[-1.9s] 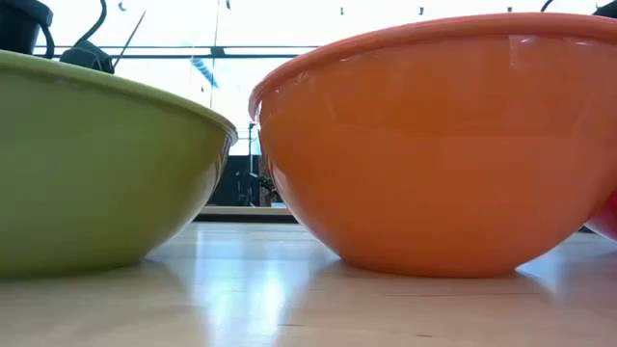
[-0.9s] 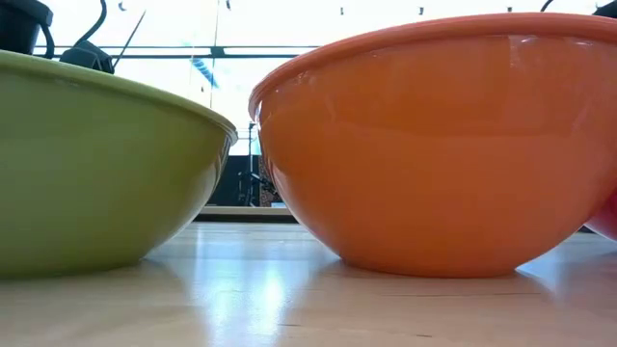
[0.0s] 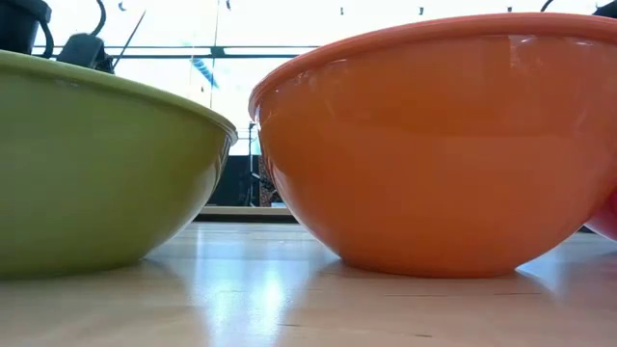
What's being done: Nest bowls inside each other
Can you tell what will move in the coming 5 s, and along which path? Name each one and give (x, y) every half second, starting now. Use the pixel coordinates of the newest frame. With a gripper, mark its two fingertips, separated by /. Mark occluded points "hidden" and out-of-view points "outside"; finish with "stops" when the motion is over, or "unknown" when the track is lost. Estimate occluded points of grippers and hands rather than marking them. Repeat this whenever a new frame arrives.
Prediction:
orange bowl: (453, 144) (453, 144) (453, 144) (453, 144) (453, 144) (453, 144) (453, 144) (453, 144) (431, 153) (389, 175) (390, 85)
robot's left gripper: (163, 131)/(164, 117) (170, 114)/(173, 96) (171, 112)/(174, 92) (169, 100)/(172, 81) (188, 37)/(190, 18) (211, 44)/(218, 28) (213, 43)/(219, 27) (213, 43)/(220, 26) (214, 38)/(220, 20) (214, 40)/(220, 22) (214, 49)/(223, 23)
robot's right gripper: (490, 128)/(488, 128) (490, 128)/(488, 128) (486, 117)/(485, 118) (500, 13)/(498, 23) (457, 11)/(456, 21) (404, 61)/(405, 70) (381, 110)/(379, 121) (399, 154)/(392, 167) (394, 179)/(394, 181) (377, 169)/(378, 170) (371, 95)/(371, 95)

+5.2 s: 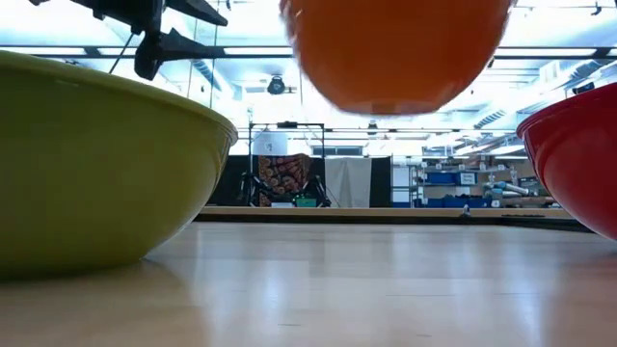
lime green bowl: (60, 161) (60, 161) (60, 161) (60, 161) (60, 161) (60, 161) (60, 159) (61, 155) (65, 155) (69, 155) (232, 182)
robot's left gripper: (219, 54)/(228, 25) (246, 37)/(257, 11) (257, 51)/(266, 25) (256, 39)/(262, 7) (253, 33)/outside (187, 83)/(176, 47) (145, 174)/(123, 157) (150, 146)/(142, 136) (124, 153)/(107, 136) (118, 178)/(114, 173) (220, 156)/(221, 156)
robot's right gripper: (383, 67)/(383, 67) (493, 21)/(493, 21) (613, 94)/(613, 95) outside outside (563, 68)/(548, 84) (503, 59)/(496, 76) (502, 61)/(491, 78) (493, 58)/(483, 76) (461, 41)/(454, 63) (424, 74)/(427, 88)

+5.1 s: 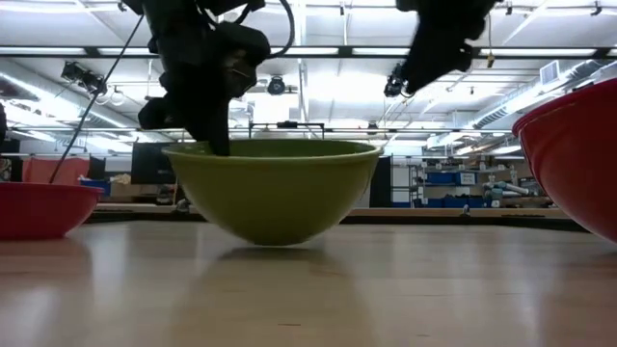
lime green bowl: (273, 189) (315, 157) (353, 132) (371, 139) (385, 143) (422, 101) (535, 52) hidden hidden hidden hidden
large red bowl: (602, 159) (602, 159) (602, 159) (602, 159) (602, 159) (602, 159) (602, 159) (602, 159) (604, 158) (615, 155) (615, 155)
robot's left gripper: (225, 158)/(226, 157) (266, 136)/(267, 135) (282, 124)/(285, 123) (294, 115)/(320, 89) (290, 123)/(322, 89) (288, 99)/(317, 62) (290, 88)/(314, 52) (292, 88)/(315, 51) (293, 84)/(315, 41) (283, 103)/(303, 66) (194, 133)/(194, 101)
robot's right gripper: (403, 73)/(409, 87) (372, 98)/(383, 103) (372, 129)/(379, 130) (384, 139)/(386, 139) (389, 136)/(391, 136) (420, 114)/(422, 114) (519, 32)/(516, 36) (605, 81)/(597, 85) outside outside/(613, 125) (602, 49)/(559, 75)

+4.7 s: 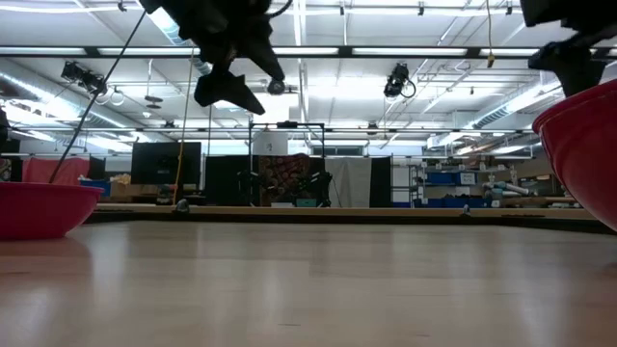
teal bowl: hidden hidden hidden hidden hidden (8, 171) (307, 97) (319, 88) (318, 89) (318, 87) (321, 80)
robot's left gripper: (264, 113)/(281, 82) (133, 143)/(115, 115) outside outside outside (35, 155)/(34, 155) (266, 114)/(267, 113) (279, 106)/(280, 105) stops
robot's right gripper: outside/(594, 106) (592, 44)/(555, 72) (567, 53)/(544, 75) (529, 47)/(513, 68) (510, 53)/(498, 73) (505, 62)/(496, 80) (489, 60)/(487, 79) outside/(601, 114) outside outside outside

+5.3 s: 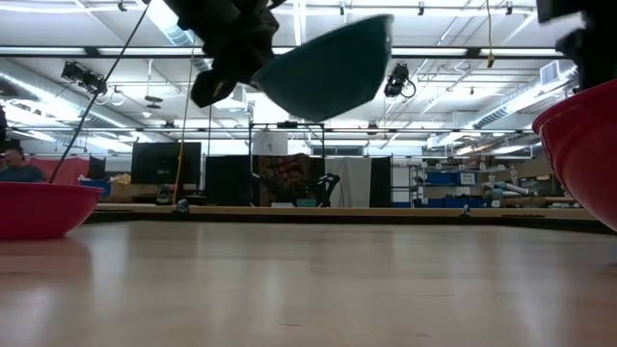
teal bowl: (328, 69) (344, 106) (347, 99) (350, 91) (394, 74) (500, 42) hidden hidden hidden hidden hidden
robot's left gripper: (287, 97)/(288, 95) (299, 116)/(300, 115) (306, 94)/(307, 93) (306, 95)/(310, 92) (310, 99)/(333, 76) (338, 45)/outside (344, 12)/outside (314, 61)/(325, 13) (291, 65)/(298, 19) (230, 105)/(227, 75) (159, 134)/(139, 112)
robot's right gripper: outside/(602, 101) (410, 26)/(427, 43) (368, 63)/(389, 71) (374, 76)/(380, 78) (378, 90)/(379, 90) (442, 98)/(442, 99) outside outside outside outside outside

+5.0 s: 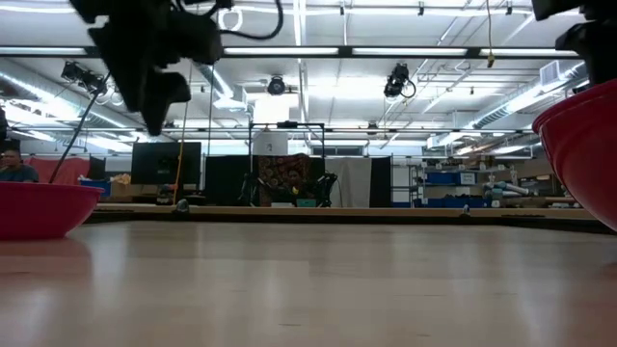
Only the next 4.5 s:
small pink bowl: (27, 209) (30, 209) (51, 208) (176, 159) (314, 76) (334, 62) (346, 57) (354, 62) hidden hidden
robot's left gripper: (159, 134)/(139, 112) (105, 188)/(73, 184) (77, 207)/(69, 207) (219, 150)/(220, 150) (290, 89)/(291, 88) (305, 72)/(307, 70) (318, 74)/(320, 71) (321, 67)/(339, 48) (329, 32)/outside (324, 33)/outside
robot's right gripper: outside (589, 64)/(571, 76) (558, 60)/(545, 74) (431, 24)/(436, 42) (352, 34)/(369, 41) (348, 45)/(364, 49) (360, 47)/(365, 47) (362, 53)/(363, 53) (432, 65)/(432, 66) outside

